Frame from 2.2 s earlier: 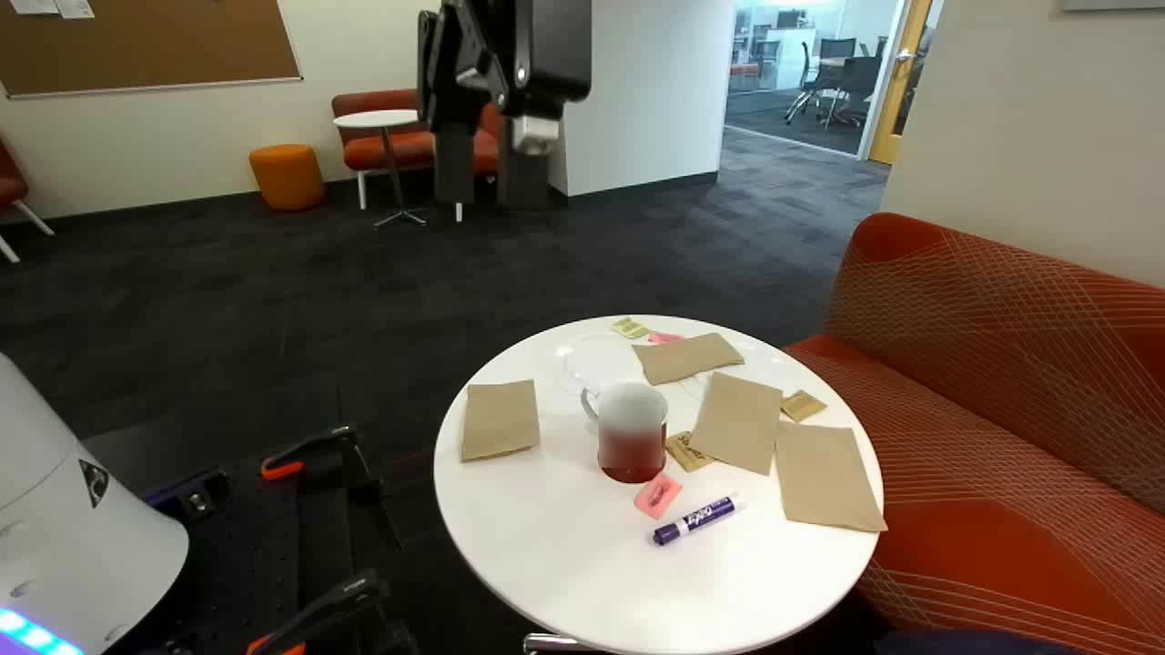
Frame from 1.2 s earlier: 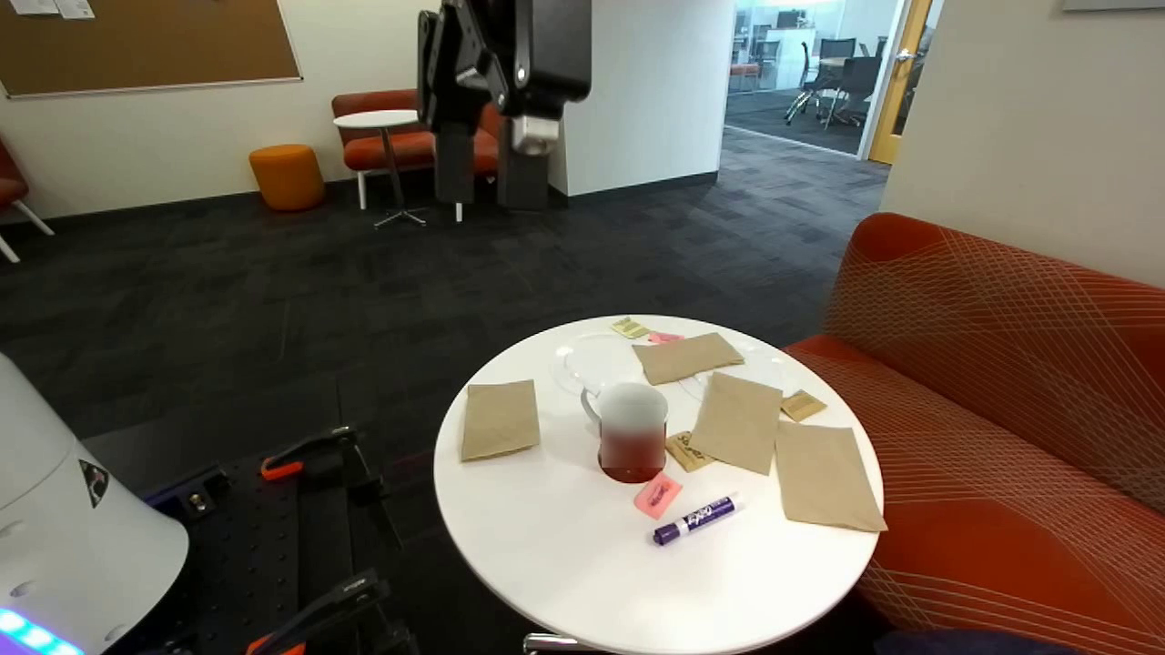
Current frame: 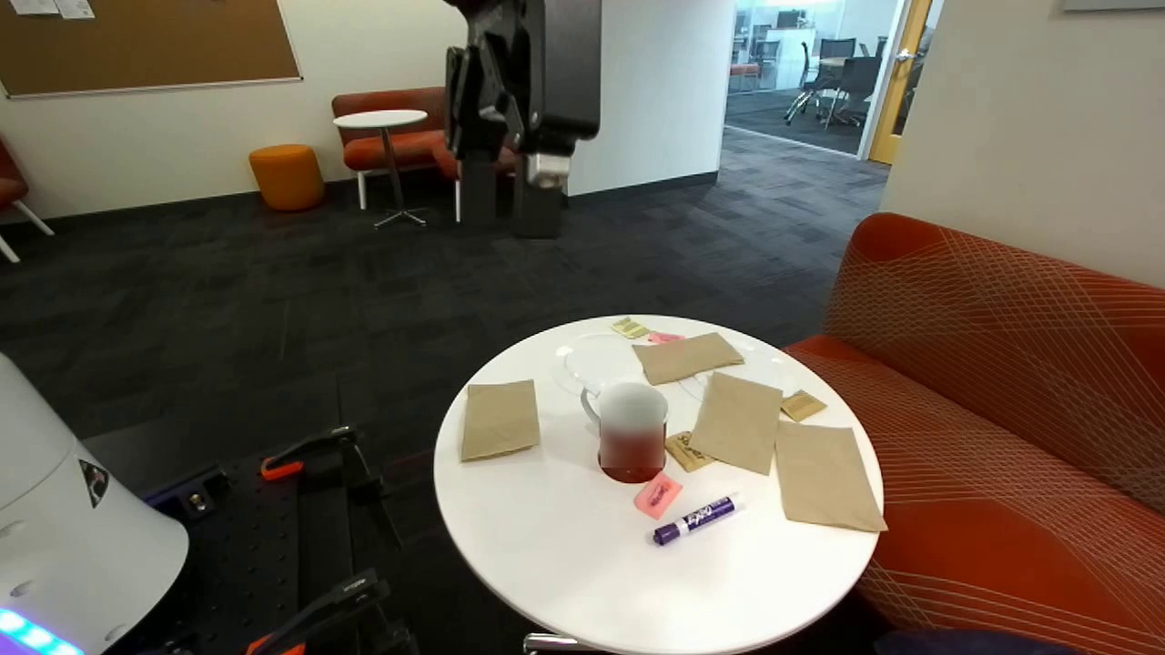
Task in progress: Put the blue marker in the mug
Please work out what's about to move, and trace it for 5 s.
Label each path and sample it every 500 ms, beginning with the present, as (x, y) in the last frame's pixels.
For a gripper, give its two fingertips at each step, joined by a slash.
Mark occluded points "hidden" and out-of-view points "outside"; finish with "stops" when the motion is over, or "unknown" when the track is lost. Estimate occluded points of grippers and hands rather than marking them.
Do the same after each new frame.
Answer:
gripper: (543, 240)/(485, 226) (598, 302)/(547, 274) (636, 358)/(584, 318) (675, 411)/(621, 363) (685, 445)/(633, 393) (686, 449)/(633, 397) (690, 469)/(640, 417) (710, 495)/(661, 439) (743, 510)/(686, 454) (749, 509)/(693, 457) (740, 520)/(686, 467)

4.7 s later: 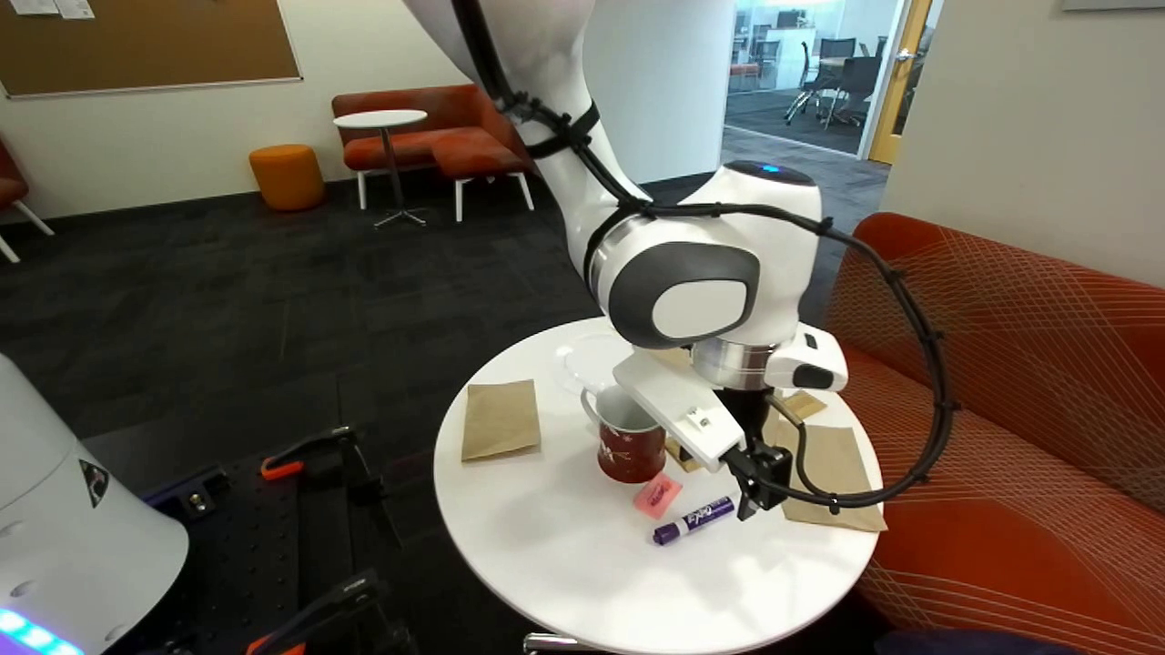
blue-purple Expo marker: (699, 519) (699, 519) (699, 519) (701, 519) (709, 507) (724, 456) (713, 412) (703, 369) (700, 356) (708, 354) (714, 360)
gripper: (745, 513)/(690, 461) (740, 525)/(686, 471) (739, 537)/(690, 486) (721, 531)/(702, 511) (732, 517)/(720, 506) (749, 455)/(736, 444) (742, 392)/(727, 383) (726, 352)/(711, 344) (723, 357)/(709, 348) (729, 349)/(714, 341) (740, 344)/(724, 338)

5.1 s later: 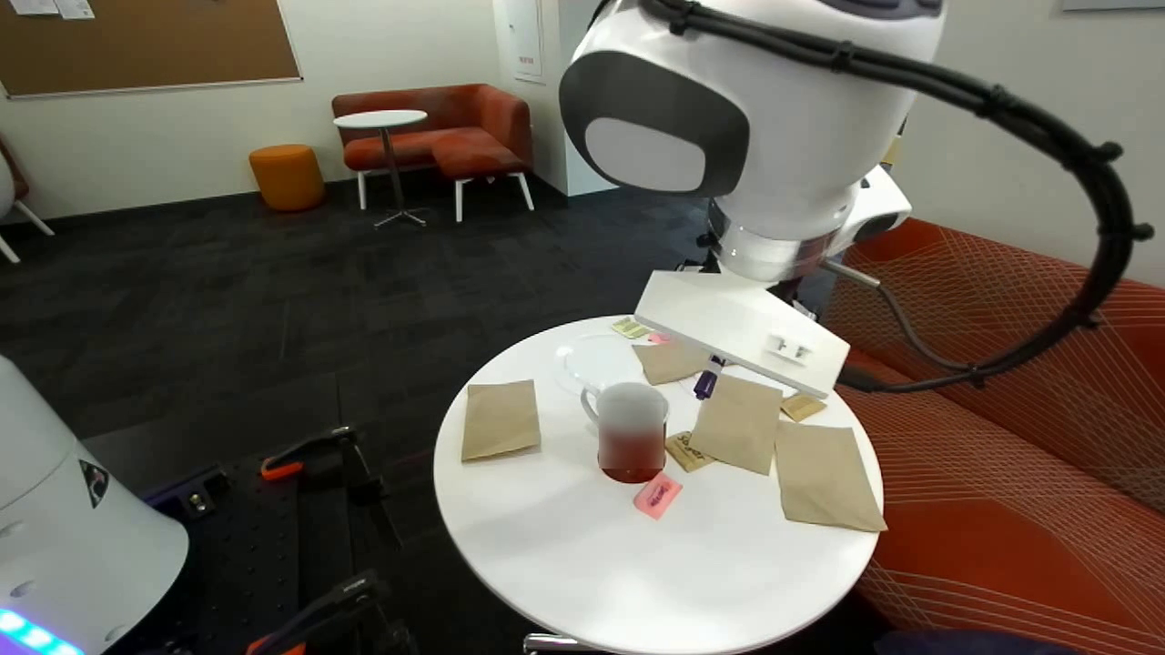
blue-purple Expo marker: (715, 362) (692, 361) (669, 357) (648, 346) (629, 337) (626, 336) (623, 311) (618, 294) (612, 304) (607, 314) (613, 329)
gripper: (737, 346)/(720, 340) (705, 346)/(688, 342) (684, 329)/(667, 327) (659, 305)/(641, 305) (635, 309)/(616, 311) (634, 311)/(615, 313) (621, 290)/(603, 294) (616, 252)/(599, 257) (607, 273)/(591, 277) (610, 307)/(595, 311) (616, 323)/(602, 326)

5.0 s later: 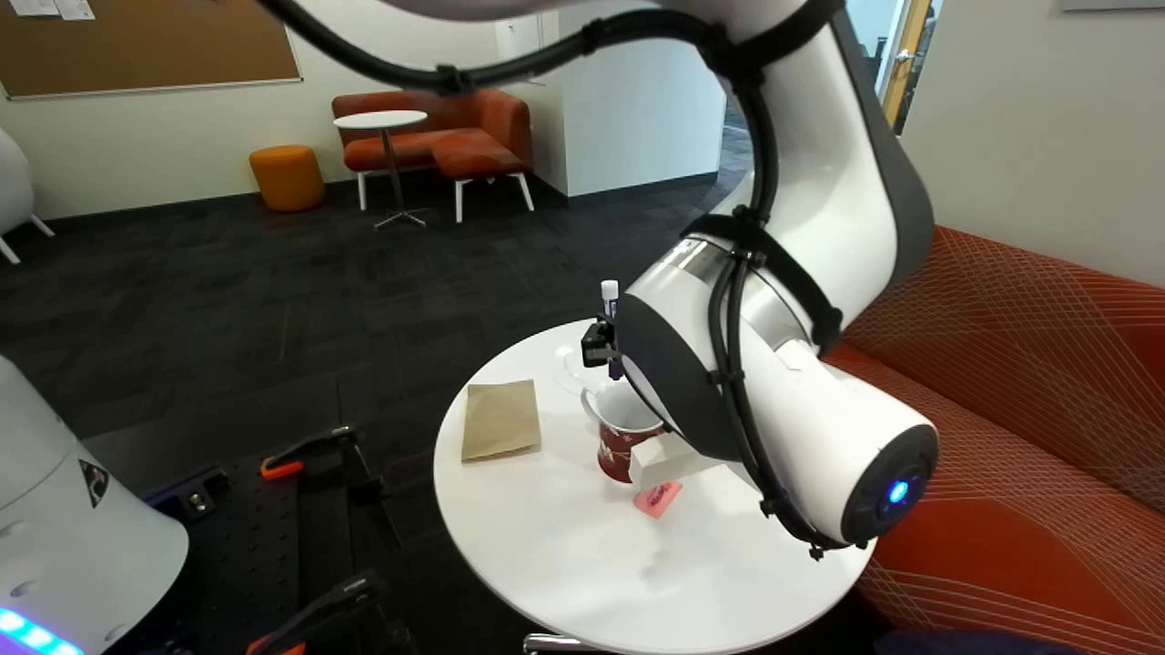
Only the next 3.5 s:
blue-purple Expo marker: (613, 329) (627, 346) (635, 360) (632, 418) stops
gripper: (616, 323)/(602, 326) (629, 338)/(615, 341) (639, 353)/(625, 356) (661, 361)/(614, 371) (685, 326)/(618, 344) (673, 260)/(600, 285) (639, 196)/(558, 225) (607, 175)/(520, 203)

